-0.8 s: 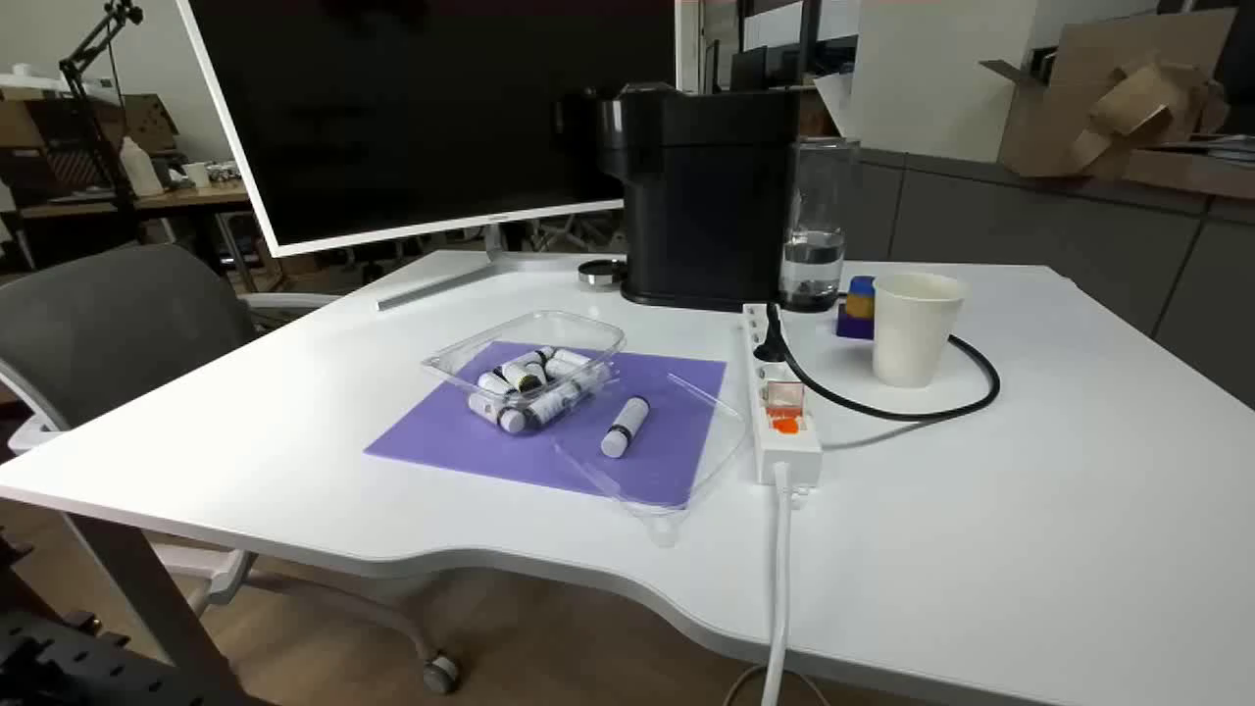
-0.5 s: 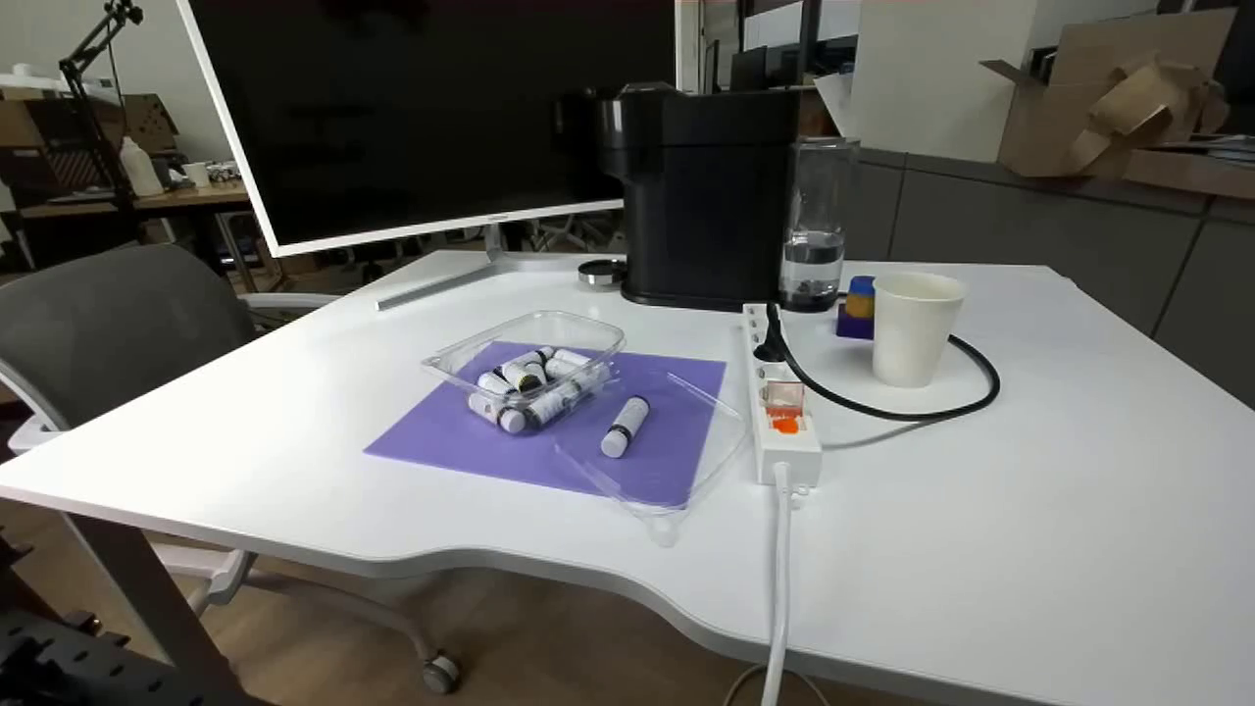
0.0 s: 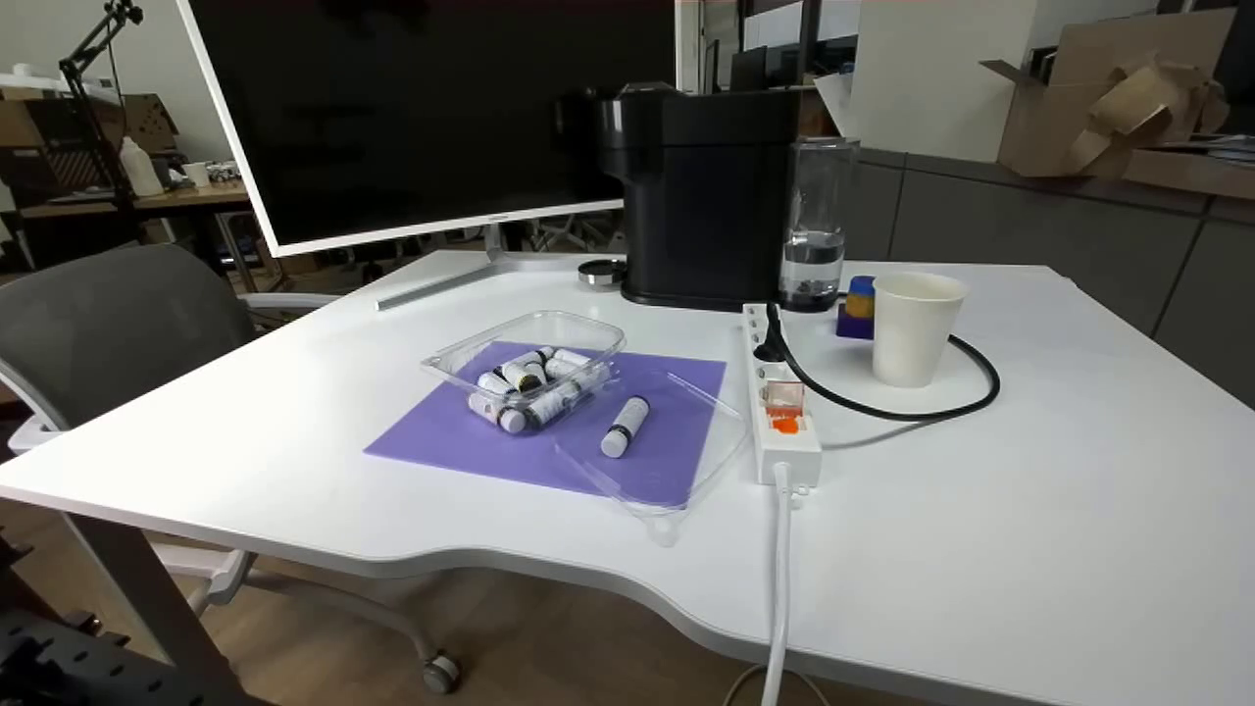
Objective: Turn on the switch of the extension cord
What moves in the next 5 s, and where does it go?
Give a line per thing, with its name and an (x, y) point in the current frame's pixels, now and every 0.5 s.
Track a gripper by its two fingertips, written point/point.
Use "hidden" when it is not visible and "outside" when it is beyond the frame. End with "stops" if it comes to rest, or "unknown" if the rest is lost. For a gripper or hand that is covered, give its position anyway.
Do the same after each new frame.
gripper: outside outside (823, 6)/(682, 29) (876, 176)/(742, 190) (885, 202)/(753, 217) (841, 308)/(748, 316) (814, 358)/(787, 361) (792, 377)/(791, 377) (796, 402)/(795, 402) (790, 421)/(789, 421) (784, 424)/(784, 424)

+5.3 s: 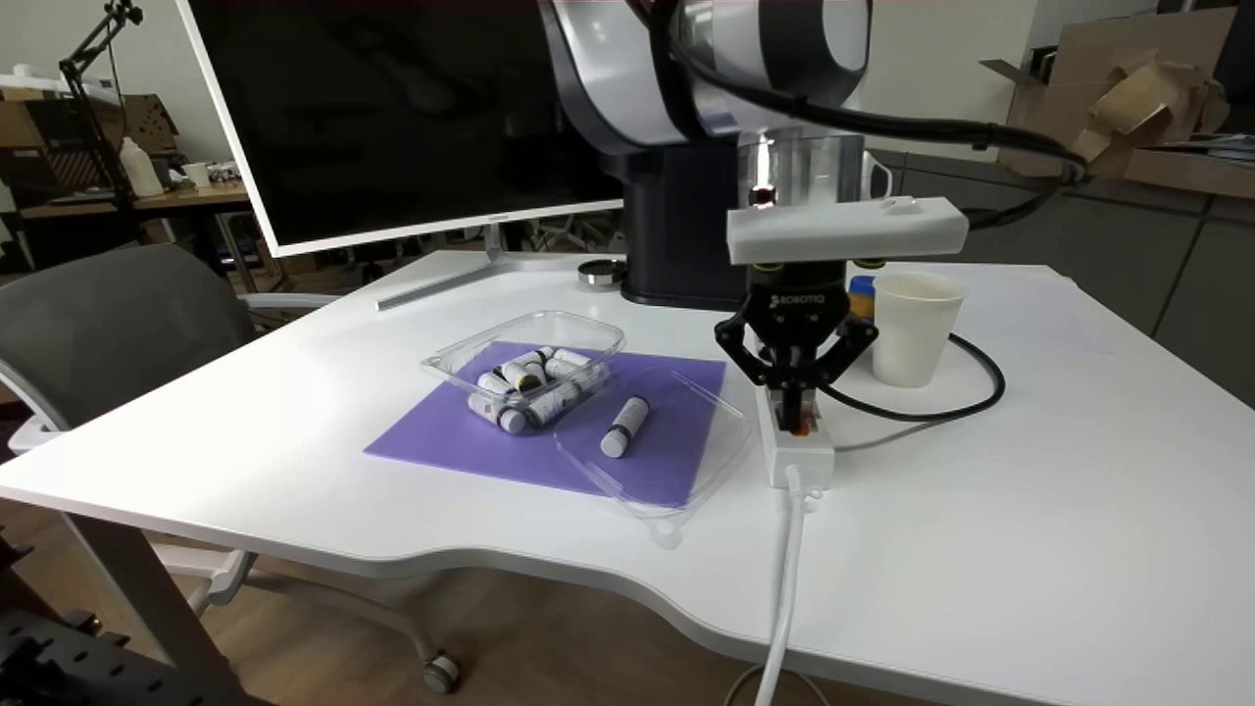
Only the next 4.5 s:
gripper: (794, 427)/(793, 427) (798, 426)/(798, 426) (808, 422)/(808, 422) (808, 425)/(808, 425) (810, 428)/(810, 428) (810, 428)/(810, 428) (812, 406)/(811, 406) (804, 329)/(785, 330) (838, 212)/(753, 223) (872, 132)/(728, 149)

